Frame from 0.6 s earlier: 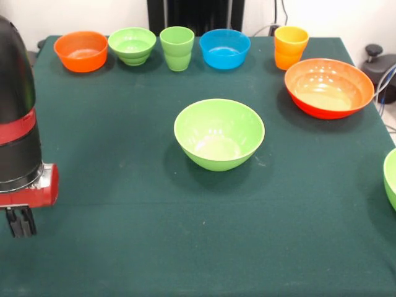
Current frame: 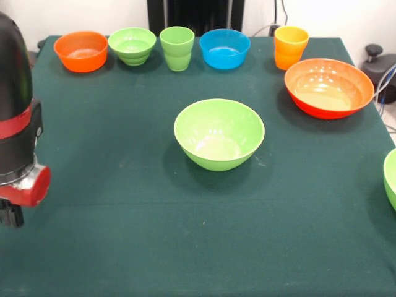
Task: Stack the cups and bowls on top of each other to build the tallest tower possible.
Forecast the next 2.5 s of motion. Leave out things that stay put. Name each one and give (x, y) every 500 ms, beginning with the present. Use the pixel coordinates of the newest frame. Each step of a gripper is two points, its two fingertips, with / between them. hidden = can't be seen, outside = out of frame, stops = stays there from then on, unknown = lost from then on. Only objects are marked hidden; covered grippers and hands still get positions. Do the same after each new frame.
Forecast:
robot gripper: (16, 226)/(7, 223) (12, 220)/(10, 213) (13, 212)/(13, 206) (24, 203)/(24, 196) (37, 195)/(37, 189) (41, 191)/(41, 185)

